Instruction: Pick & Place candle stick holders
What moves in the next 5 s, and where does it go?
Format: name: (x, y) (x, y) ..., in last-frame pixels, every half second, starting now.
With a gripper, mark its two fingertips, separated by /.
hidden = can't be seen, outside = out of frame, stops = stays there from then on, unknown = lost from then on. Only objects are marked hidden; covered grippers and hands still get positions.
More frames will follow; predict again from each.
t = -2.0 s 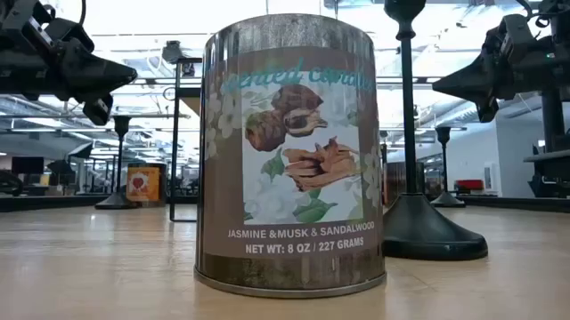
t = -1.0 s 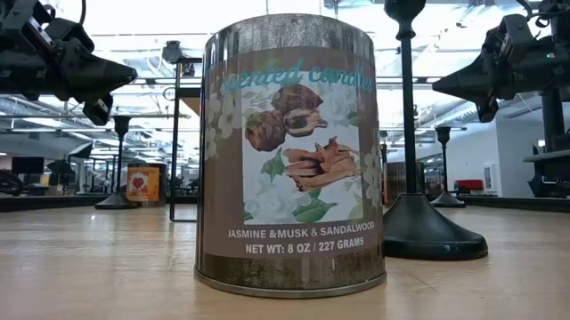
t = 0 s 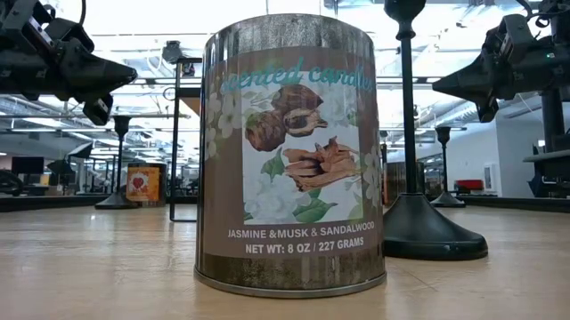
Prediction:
robot's left gripper: (135, 75)/(134, 73) (135, 75)/(134, 74) (136, 76)/(135, 74) (140, 39)/(139, 37) (140, 48)/(141, 46) (130, 68)/(132, 67) (117, 81)/(119, 80) (119, 88)/(121, 88) (112, 92)/(129, 91) (100, 105)/(118, 108) (104, 107)/(121, 110)

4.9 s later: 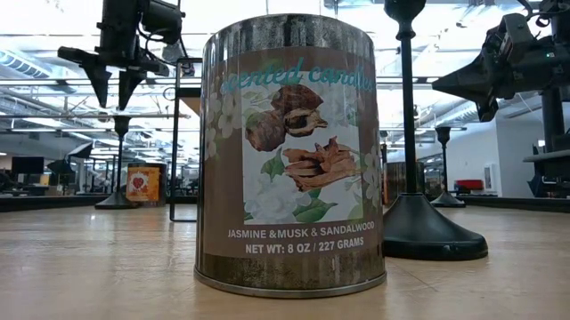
black candlestick holder: (118, 164) (118, 164) (119, 164) (119, 164) (120, 164) (124, 136) (160, 65) hidden hidden hidden hidden
robot's left gripper: (101, 107)/(119, 110) (104, 108)/(122, 110) (109, 129)/(127, 130) (116, 134)/(118, 134) (118, 127)/(120, 127) (113, 97)/(115, 97) (138, 29)/(139, 28) (201, 23)/(202, 22) (233, 56)/(234, 55) (235, 68)/(236, 67) (232, 72)/(233, 72)

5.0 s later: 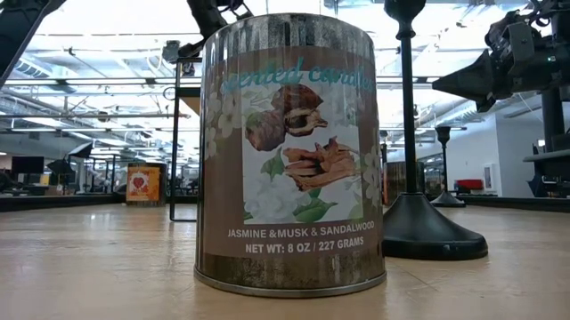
robot's left gripper: (232, 72)/(233, 72) (236, 71)/(237, 70) (236, 71)/(239, 69) (244, 67)/(249, 63) (238, 47)/(242, 42) (211, 46)/(216, 43) (224, 65)/(229, 62) (195, 51)/(198, 46) (166, 52)/(168, 46) (153, 53)/(153, 46) (138, 62)/(137, 55)
robot's right gripper: (434, 82)/(434, 82) (434, 82)/(434, 82) (434, 82)/(434, 82) (434, 82)/(434, 82) (433, 67)/(433, 67) (452, 29)/(452, 29) (455, 26)/(455, 26) (458, 27)/(458, 27) (437, 29)/(437, 29) (412, 32)/(412, 32) (407, 39)/(407, 39)

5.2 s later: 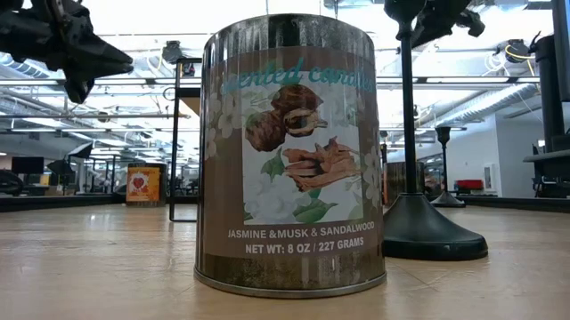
robot's left gripper: (133, 70)/(132, 63) (129, 82)/(128, 75) (129, 82)/(128, 75) (126, 90)/(125, 83) stops
robot's right gripper: (411, 52)/(411, 52) (422, 92)/(422, 92) (434, 99)/(434, 99) (432, 99)/(437, 100) (431, 106)/(446, 108) (437, 120)/(452, 120) (439, 125)/(453, 125) (443, 137)/(457, 137) (442, 145)/(452, 145) (445, 151)/(446, 151) (446, 150)/(447, 150)

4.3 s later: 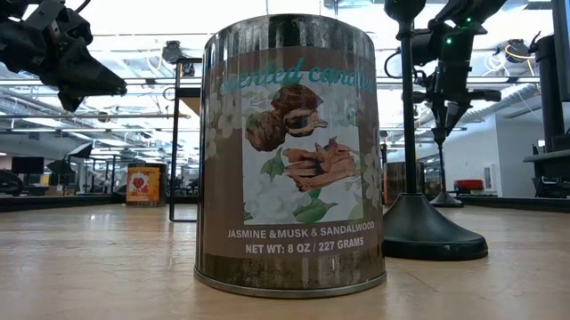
black candlestick holder: (444, 168) (443, 168) (443, 167) (444, 165) (447, 153) (421, 130) (380, 96) hidden hidden hidden hidden
robot's right gripper: (446, 151)/(449, 151) (447, 151)/(447, 151) (444, 142)/(445, 142) (444, 139)/(444, 139) (445, 122)/(446, 122) (429, 99)/(429, 99) (400, 67)/(400, 67) (374, 38)/(374, 38) (345, 38)/(345, 38) (335, 52)/(335, 52) (336, 55)/(336, 55)

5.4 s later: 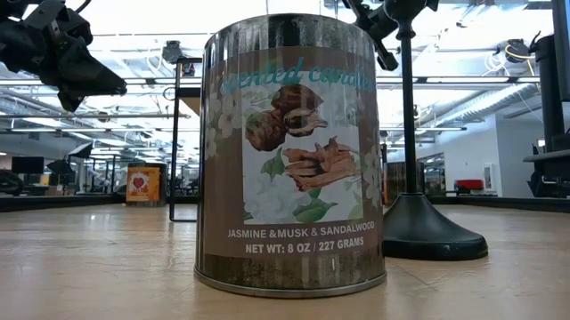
robot's right gripper: (337, 56)/(337, 56) (337, 56)/(337, 56) (335, 52)/(335, 54) (334, 65)/(335, 66) (319, 89)/(319, 89) (319, 94)/(319, 94) (313, 115)/(313, 115) (318, 124)/(318, 124) (316, 126)/(316, 126) stops

